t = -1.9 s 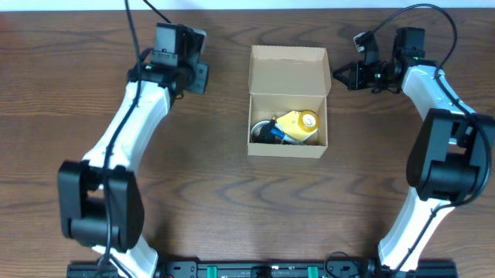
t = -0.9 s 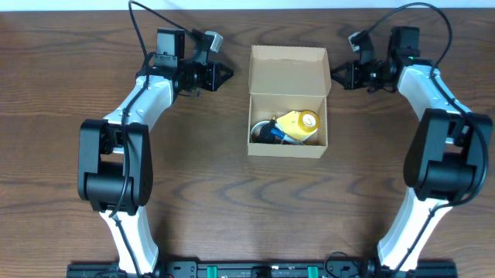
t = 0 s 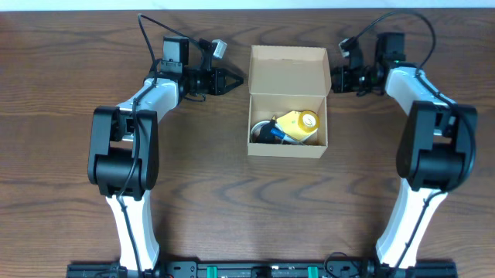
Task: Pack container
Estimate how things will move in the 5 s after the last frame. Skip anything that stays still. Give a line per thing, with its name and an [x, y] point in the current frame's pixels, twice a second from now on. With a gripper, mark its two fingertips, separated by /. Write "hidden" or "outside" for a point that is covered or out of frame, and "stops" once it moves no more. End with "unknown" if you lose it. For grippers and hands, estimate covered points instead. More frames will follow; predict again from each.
cardboard box with hinged lid: [288, 101] [288, 101] [285, 99] [286, 96] [287, 97] [288, 106] [288, 124] stops
robot's left gripper: [242, 80]/[242, 80] [246, 78]/[246, 78] [245, 77]/[246, 77] [250, 63]/[250, 63] [254, 40]/[254, 40] [243, 39]/[243, 39] [243, 43]/[243, 43] [226, 38]/[226, 39] [220, 52]/[221, 52] [227, 101]/[228, 101] [248, 114]/[248, 114]
robot's right gripper: [323, 79]/[323, 79] [316, 79]/[316, 79] [312, 75]/[312, 75] [310, 66]/[310, 66] [316, 51]/[316, 51] [322, 54]/[322, 54] [314, 96]/[314, 96] [281, 99]/[281, 99] [319, 67]/[319, 67] [323, 97]/[323, 97] [319, 122]/[319, 122]

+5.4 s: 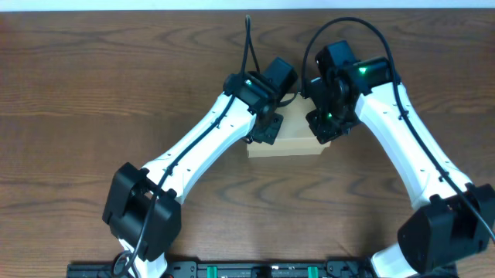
robot's left gripper: [258, 132]/[259, 132] [260, 129]/[261, 129] [261, 131]/[262, 131] [258, 131]/[258, 131] [256, 122]/[257, 122] [184, 54]/[185, 54] [151, 50]/[174, 51] [143, 47]/[184, 49] [143, 47]/[184, 49] [143, 47]/[184, 49] [139, 59]/[181, 62]
robot's right gripper: [322, 134]/[322, 134] [316, 136]/[316, 136] [317, 138]/[317, 138] [313, 137]/[313, 137] [309, 131]/[309, 131] [340, 71]/[340, 71] [368, 68]/[382, 66] [355, 62]/[396, 55] stops

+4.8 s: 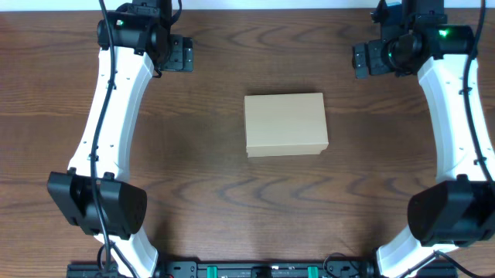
robot's left gripper: [141, 56]/[182, 59] [120, 42]/[169, 45] outside/[73, 100] outside/[19, 204] [24, 155]/[84, 157] [80, 140]/[123, 131] [97, 151]/[136, 140] [73, 170]/[107, 147] [98, 166]/[134, 151] stops

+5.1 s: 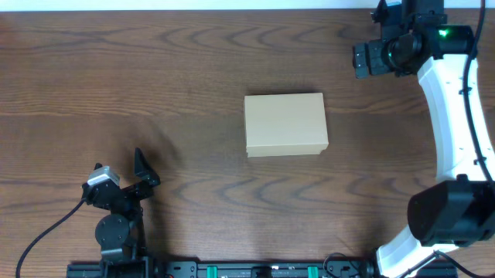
robot's right gripper: [356, 62]/[397, 54] [377, 18]/[431, 10] [423, 81]/outside [373, 143]/[426, 139] [361, 147]/[411, 142] [376, 145]/[425, 147] [368, 152]/[414, 152] stops

